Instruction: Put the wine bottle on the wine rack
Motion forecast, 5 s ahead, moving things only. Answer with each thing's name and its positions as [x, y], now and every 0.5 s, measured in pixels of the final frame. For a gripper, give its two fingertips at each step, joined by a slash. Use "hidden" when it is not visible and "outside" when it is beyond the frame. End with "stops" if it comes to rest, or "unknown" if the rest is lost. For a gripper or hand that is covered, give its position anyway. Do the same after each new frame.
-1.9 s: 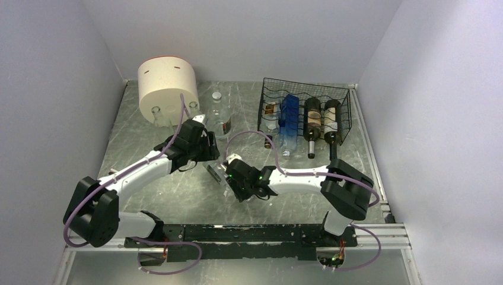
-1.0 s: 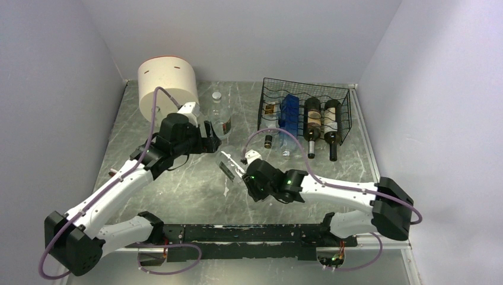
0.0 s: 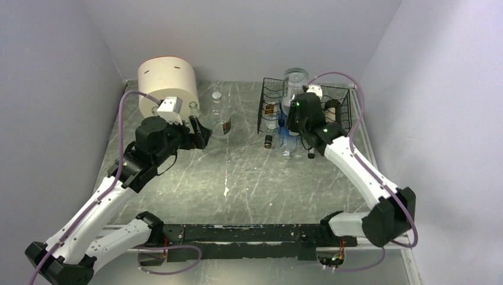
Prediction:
clear bottle with dark label: [295, 92] [280, 94] [273, 95] stops
clear bottle with white label and cap: [220, 120] [220, 120] [220, 120] [220, 120] [220, 120] [220, 120] [220, 120] [220, 120] [220, 120] [225, 124] [236, 138]
robot's left gripper: [190, 129]/[211, 131] [188, 128]/[210, 130] [188, 128]/[210, 131] [188, 128]/[210, 131] [188, 128]/[210, 131] [178, 124]/[200, 124] [157, 119]/[180, 116] [159, 119]/[182, 116] [161, 119]/[184, 116] [167, 120]/[190, 117] [188, 130]/[209, 128]
robot's right gripper: [287, 120]/[295, 121] [271, 117]/[278, 119] [264, 112]/[271, 115] [262, 106]/[275, 111] [269, 91]/[283, 97] [229, 102]/[245, 98] [210, 102]/[226, 96] [206, 101]/[221, 96] [213, 101]/[220, 98] [223, 109]/[230, 107] [239, 144]/[246, 141]

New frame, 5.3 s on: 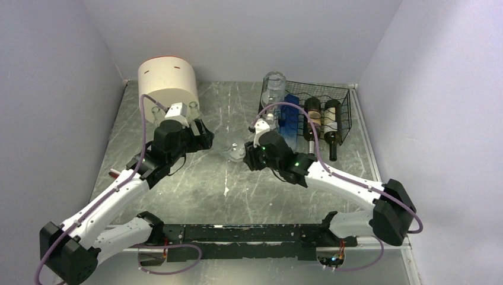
clear bottle with white label and cap: [240, 153] [236, 163] [236, 169] [238, 169] [239, 168] [239, 167] [241, 166] [242, 157] [271, 111] [298, 89] [296, 99]
robot's left gripper: [193, 137]/[213, 134] [202, 145]/[221, 143] [208, 154]/[226, 153] [214, 152]/[231, 151] [218, 152]/[231, 151] [221, 150]/[232, 150] [219, 150]/[229, 149] [208, 147]/[224, 146] [200, 135]/[217, 136] [196, 130]/[214, 133] [195, 130]/[213, 133]
robot's right gripper: [245, 159]/[251, 156] [249, 182]/[255, 178] [251, 193]/[257, 189] [254, 195]/[260, 191] [250, 194]/[260, 188] [247, 188]/[256, 183] [249, 187]/[255, 183] [255, 182]/[261, 178] [260, 153]/[268, 150] [291, 111]/[300, 112] [290, 122]/[296, 124]

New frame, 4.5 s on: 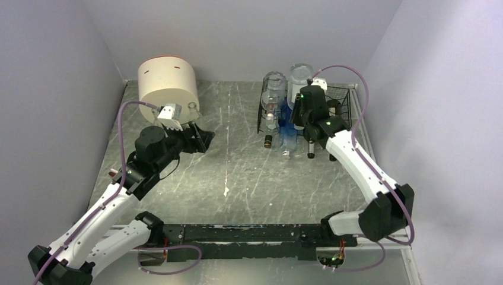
clear bottle with white label and cap: [299, 90] [295, 100] stops
square clear glass bottle: [200, 129] [200, 129] [200, 129] [200, 129] [200, 129] [200, 129] [200, 129] [200, 129] [205, 130] [215, 133] [234, 143]
robot's left gripper: [196, 130]/[214, 133] [195, 130]/[213, 133] [195, 130]/[214, 133] [195, 130]/[214, 133] [183, 115]/[204, 117] [153, 96]/[178, 99] [141, 100]/[167, 101] [140, 101]/[167, 102] [146, 101]/[172, 103] [175, 114]/[198, 119] [215, 143]/[229, 154]
robot's right gripper: [293, 114]/[301, 115] [289, 118]/[296, 121] [283, 111]/[298, 116] [287, 98]/[306, 104] [285, 95]/[302, 96] [232, 114]/[247, 107] [191, 112]/[208, 103] [187, 114]/[198, 107] [189, 110]/[195, 107] [214, 116]/[220, 112] [240, 127]/[247, 124]

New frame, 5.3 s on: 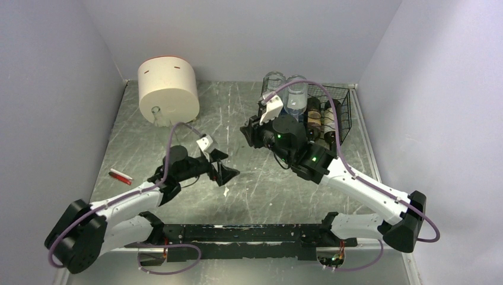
square clear glass bottle: [238, 149] [238, 151] [238, 151] [241, 146] [251, 133] [259, 123] [257, 123] [257, 124] [263, 117] [286, 102] [312, 94]
robot's left gripper: [229, 156]/[239, 172] [234, 150]/[244, 169] [241, 155]/[246, 170] [243, 146]/[249, 160] [247, 119]/[252, 134] [256, 107]/[256, 121] [262, 118]/[258, 130] [261, 119]/[258, 131] [261, 111]/[259, 133] [248, 121]/[256, 147] [225, 128]/[243, 141]
robot's right gripper: [243, 127]/[250, 124] [243, 133]/[249, 130] [242, 136]/[248, 132] [246, 140]/[260, 131] [277, 131]/[296, 122] [277, 134]/[297, 125] [260, 145]/[279, 135] [257, 147]/[272, 141] [262, 144]/[278, 138] [279, 116]/[296, 114] [317, 104]/[332, 107]

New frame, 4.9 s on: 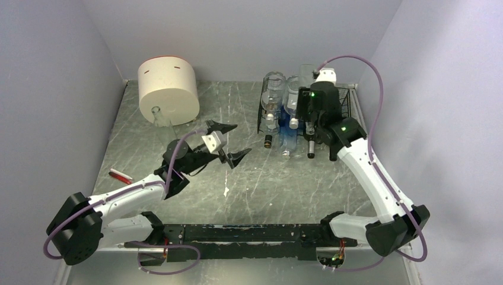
square clear glass bottle: [308, 91] [325, 103] [324, 108] [322, 108] [319, 113] [317, 113] stops
round clear glass bottle: [167, 133] [167, 133] [167, 133] [167, 133] [167, 133] [167, 133] [167, 133] [167, 133] [167, 133] [167, 133] [186, 136]
robot's left gripper: [238, 126]/[251, 148] [206, 121]/[228, 124] [200, 128]/[222, 137] [207, 132]/[228, 144] [210, 133]/[230, 145] [211, 132]/[231, 144] [196, 124]/[220, 129] [161, 109]/[189, 108] [137, 117]/[158, 110] [153, 118]/[162, 116] [172, 117]/[178, 117]
robot's right gripper: [301, 105]/[317, 106] [321, 113]/[335, 118] [312, 117]/[325, 120] [311, 118]/[324, 121] [309, 117]/[322, 119] [308, 118]/[321, 120] [313, 109]/[330, 113] [295, 102]/[312, 102] [262, 114]/[277, 111] stops

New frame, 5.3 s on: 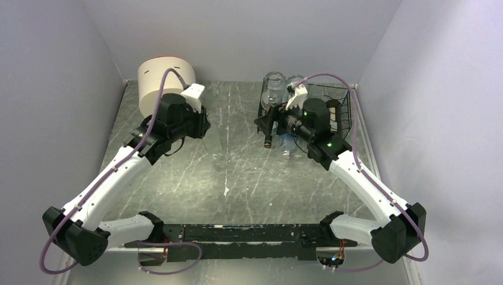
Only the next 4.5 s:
round clear glass bottle: [211, 139] [218, 147] [220, 150] [220, 150] [220, 150] [238, 144] [249, 151] [249, 160] [248, 161] [248, 151]
robot's left gripper: [204, 122]/[209, 125] [215, 133]/[222, 136] [207, 120]/[224, 129] [178, 110]/[199, 114] [177, 111]/[198, 113] [191, 117]/[210, 124] [236, 144]/[243, 162] [250, 157]/[249, 179] [253, 163]/[248, 182] [252, 151]/[251, 168]
robot's right gripper: [256, 120]/[271, 115] [256, 124]/[271, 119] [240, 136]/[255, 126] [212, 146]/[228, 135] [212, 144]/[223, 136] [227, 133]/[239, 123] [254, 146]/[265, 135] [251, 157]/[260, 145] [248, 162]/[255, 148] [252, 162]/[262, 140]

